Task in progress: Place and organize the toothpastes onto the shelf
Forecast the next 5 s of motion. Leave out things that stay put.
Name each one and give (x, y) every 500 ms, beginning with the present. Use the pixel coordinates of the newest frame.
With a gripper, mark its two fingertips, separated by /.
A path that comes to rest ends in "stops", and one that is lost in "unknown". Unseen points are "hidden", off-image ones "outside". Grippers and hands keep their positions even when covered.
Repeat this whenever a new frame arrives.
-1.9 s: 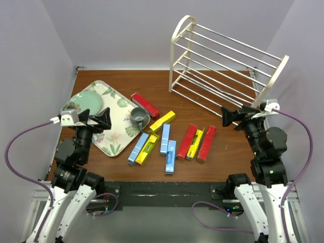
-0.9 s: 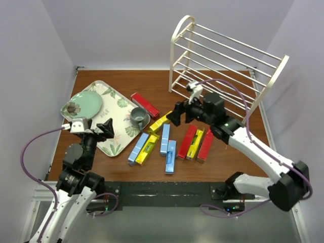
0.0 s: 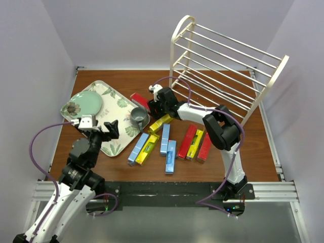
red toothpaste box 1: (145, 105) (148, 104) (166, 101) (180, 96) (184, 88) (181, 82) (185, 79) (189, 79) (188, 82) stops
robot's right gripper: (152, 114)/(160, 109) (156, 113)/(160, 110) (169, 108)/(174, 106) (183, 111)/(188, 112) (181, 100)/(186, 103) (175, 92)/(180, 95) (180, 89)/(185, 92) (183, 88)/(187, 91) (181, 87)/(188, 92) (176, 86)/(186, 93) (174, 85)/(184, 92)

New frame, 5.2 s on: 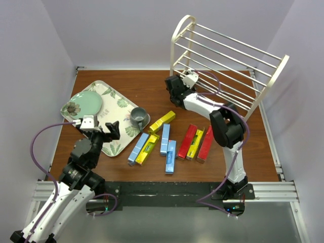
red toothpaste box 2: (206, 144) (206, 144) (206, 144) (206, 144) (207, 143) (211, 139) (212, 135) (212, 135) (211, 135) hidden (193, 95)
robot's left gripper: (98, 121)/(117, 121) (98, 121)/(117, 121) (99, 121)/(118, 121) (101, 121)/(120, 122) (101, 121)/(120, 122) (101, 121)/(120, 122) (102, 121)/(121, 122) (102, 121)/(121, 122) (103, 121)/(122, 123) stops
robot's right gripper: (174, 86)/(186, 93) (177, 93)/(193, 100) (199, 127)/(216, 135) (201, 144)/(217, 151) (200, 147)/(212, 152) (207, 145)/(214, 148) (206, 138)/(217, 141) (203, 146)/(214, 150) (205, 148)/(212, 150) (199, 127)/(207, 129) (186, 107)/(193, 109)

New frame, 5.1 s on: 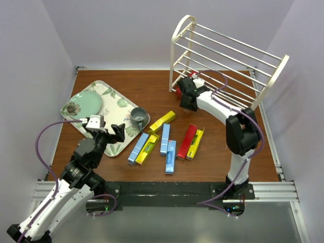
robot's left gripper: (105, 122)/(124, 123) (109, 123)/(127, 125) (111, 124)/(129, 127) stops
robot's right gripper: (186, 106)/(192, 108) (190, 98)/(196, 101) (193, 94)/(199, 97) (193, 96)/(200, 100) (195, 98)/(201, 101) (198, 97)/(204, 100) (198, 97)/(204, 100) (199, 99)/(205, 102) (197, 97)/(206, 103) (191, 96)/(205, 104) (180, 133)/(196, 138)

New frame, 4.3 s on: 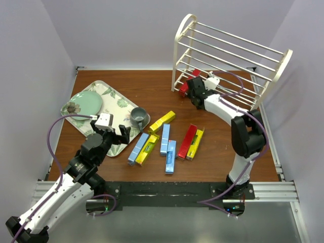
red toothpaste box 3: (187, 142) (187, 142) (187, 142) (187, 142) (186, 141) (180, 137) (196, 120) hidden hidden (227, 102) (226, 103)
robot's right gripper: (194, 96)/(207, 103) (182, 122)/(197, 127) (174, 150)/(188, 154) (175, 152)/(186, 157) (178, 153)/(185, 156) (175, 148)/(181, 150) (191, 132)/(198, 134) (207, 124)/(213, 126) (217, 113)/(223, 116) (220, 109)/(226, 112) (219, 110)/(227, 114)

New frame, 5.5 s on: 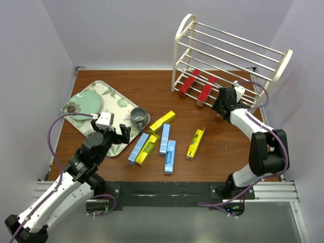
yellow toothpaste box: (195, 144) (195, 144) (195, 144) (195, 144) (195, 144) (195, 144) hidden hidden (191, 137) (196, 103) (193, 78)
robot's right gripper: (218, 107)/(228, 113) (219, 113)/(226, 116) (220, 111)/(226, 114) (219, 109)/(229, 114) (215, 105)/(230, 113) (192, 140)/(207, 145) (185, 153)/(197, 157) (188, 152)/(196, 155) (188, 147)/(194, 149) (189, 114)/(195, 116) (187, 87)/(192, 90)

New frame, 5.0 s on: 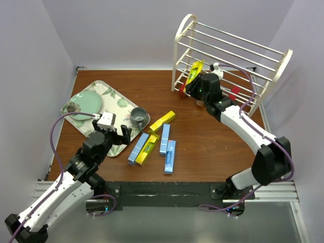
yellow toothpaste box: (193, 77) (192, 64) (191, 60) (187, 66) hidden hidden hidden hidden hidden hidden (198, 61)
robot's right gripper: (187, 87)/(192, 89) (185, 72)/(189, 75) (183, 68)/(187, 72) (180, 79)/(185, 82) (184, 65)/(189, 68) (187, 69)/(193, 71) (192, 62)/(197, 64) (192, 64)/(198, 66) (192, 63)/(198, 66) (190, 61)/(198, 65) (188, 61)/(197, 65)

